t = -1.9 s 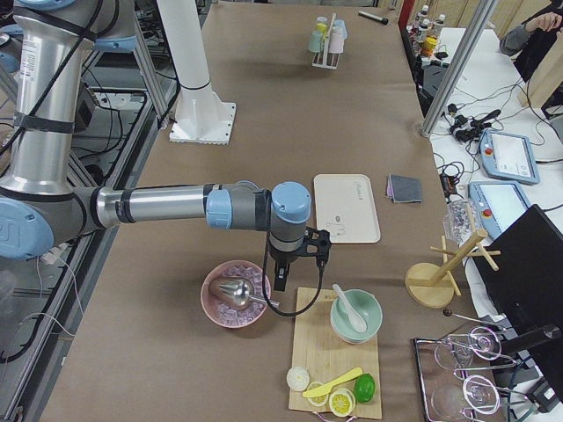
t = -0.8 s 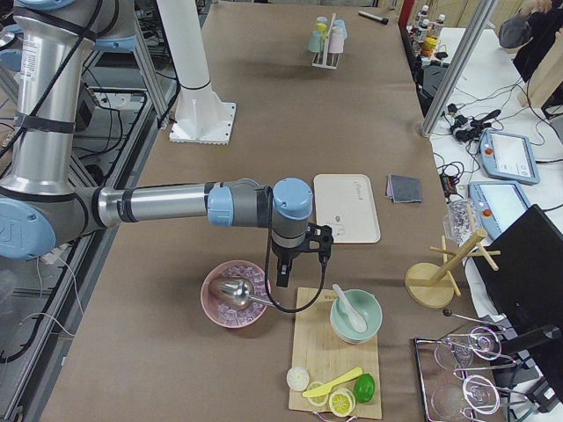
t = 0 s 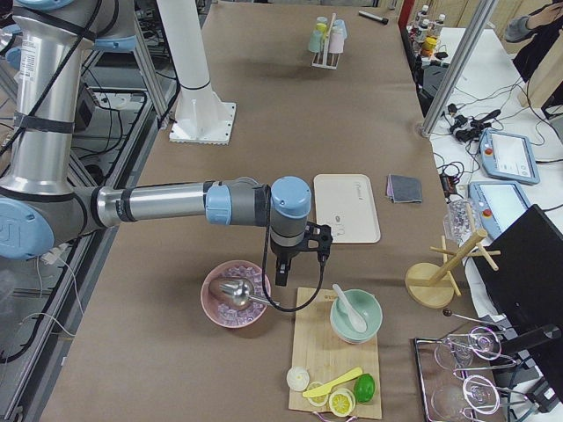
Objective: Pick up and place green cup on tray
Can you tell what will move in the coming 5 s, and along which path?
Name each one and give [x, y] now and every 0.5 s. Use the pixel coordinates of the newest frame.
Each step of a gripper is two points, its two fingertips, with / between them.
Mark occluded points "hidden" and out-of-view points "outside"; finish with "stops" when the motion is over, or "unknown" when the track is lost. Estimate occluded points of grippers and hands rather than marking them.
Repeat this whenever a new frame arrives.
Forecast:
robot's left gripper: outside/[305, 6] outside/[304, 7] outside/[303, 11] outside/[305, 8] [323, 7]/[308, 11] [324, 26]/[310, 24] [317, 40]/[305, 34] [315, 44]/[305, 36] stops
robot's right gripper: [287, 251]/[282, 281] [286, 253]/[282, 282] [286, 253]/[282, 283] [286, 254]/[281, 283] [283, 255]/[278, 285] [273, 256]/[268, 287] [296, 234]/[291, 263] [331, 208]/[332, 233] [346, 228]/[351, 252] [352, 236]/[358, 259] [355, 234]/[360, 253]

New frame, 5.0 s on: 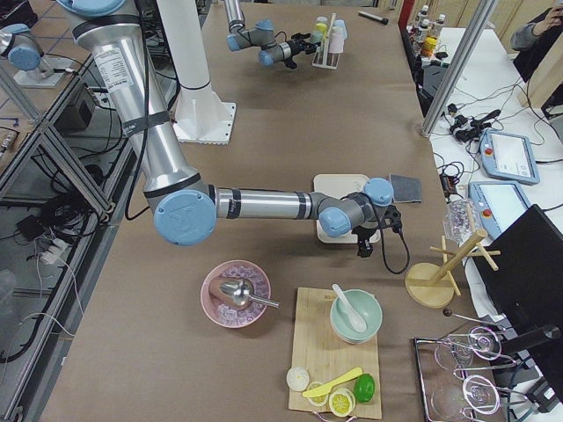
cream rectangular tray: [347, 208] [347, 208] [347, 208] [346, 208] [345, 206] [346, 201] [356, 185] [365, 169] [363, 155] [358, 141] [354, 128]
robot's right gripper: [355, 234]/[360, 253] [351, 233]/[357, 252] [352, 240]/[353, 245] [351, 242]/[351, 244] [350, 241]/[351, 243] [356, 236]/[356, 238] [366, 224]/[367, 225] [379, 200]/[379, 201] [380, 177]/[380, 178] [369, 162]/[369, 164] [362, 153]/[362, 155]

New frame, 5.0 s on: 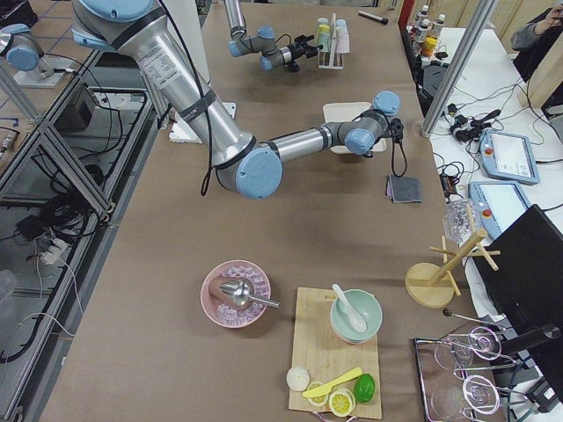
cream rectangular tray: [354, 127] [344, 126] [335, 125] [330, 124] stops
green cup: [324, 42] [324, 41] [324, 41] [324, 40] [324, 40] [323, 35] [321, 25] [319, 17] [309, 17] [305, 34] [303, 53]
robot's left gripper: [319, 49]/[310, 40] [323, 46]/[314, 38] [326, 44]/[317, 36] [327, 44]/[319, 36] [329, 42]/[323, 36] [328, 36]/[322, 30] [326, 25]/[320, 19] [324, 13]/[317, 9] [313, 10]/[305, 14] [301, 36]/[296, 48] [301, 58]/[298, 69]
robot's right gripper: [362, 153]/[362, 154] [347, 144]/[347, 145] [334, 147]/[334, 148] [332, 148]/[332, 148] [331, 148]/[331, 149] [330, 149]/[330, 150] [330, 146]/[330, 154] [337, 140]/[336, 158] [352, 146]/[351, 165] [362, 159]/[365, 179] [377, 170]/[385, 191]

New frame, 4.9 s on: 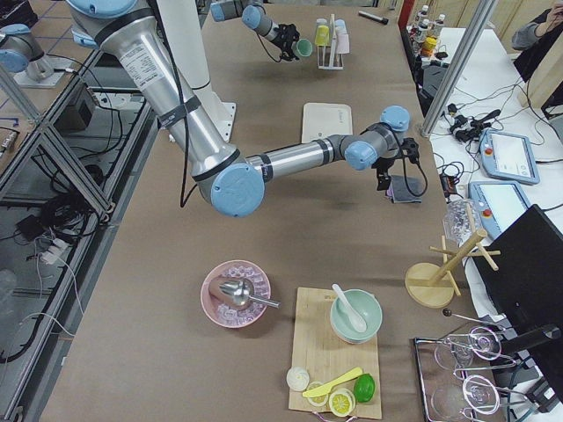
green cup: [303, 48] [305, 67] [311, 83] [321, 96] [337, 102] [336, 109] [331, 113] [326, 118] [323, 119] stops
robot's left gripper: [301, 53]/[297, 65] [305, 74]/[301, 82] [311, 95]/[307, 102] [326, 106]/[323, 113] [337, 110]/[336, 118] [336, 115]/[335, 123] [330, 120]/[329, 128] [327, 121]/[326, 130] [325, 119]/[324, 130] [319, 114]/[316, 126] [314, 102]/[308, 112]
robot's right gripper: [379, 171]/[386, 191] [347, 169]/[355, 188] [319, 196]/[329, 216] [312, 224]/[320, 250] [309, 248]/[315, 276] [308, 250]/[313, 279] [308, 250]/[313, 279] [307, 251]/[311, 280] [307, 250]/[311, 279] [306, 252]/[310, 281] [304, 259]/[308, 289]

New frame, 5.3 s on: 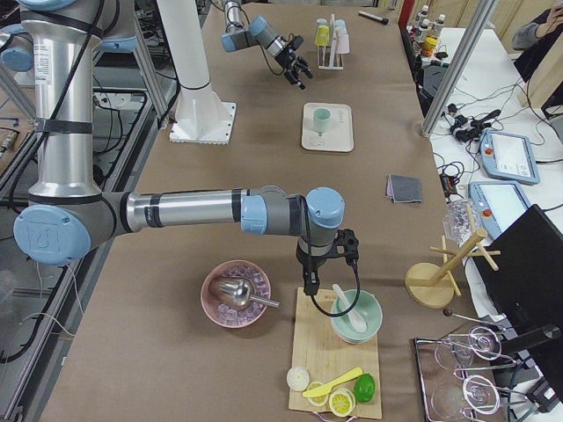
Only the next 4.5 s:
robot's left gripper: [310, 85]/[303, 95] [320, 50]/[315, 59] [325, 12]/[323, 21] outside/[314, 0] outside outside stops

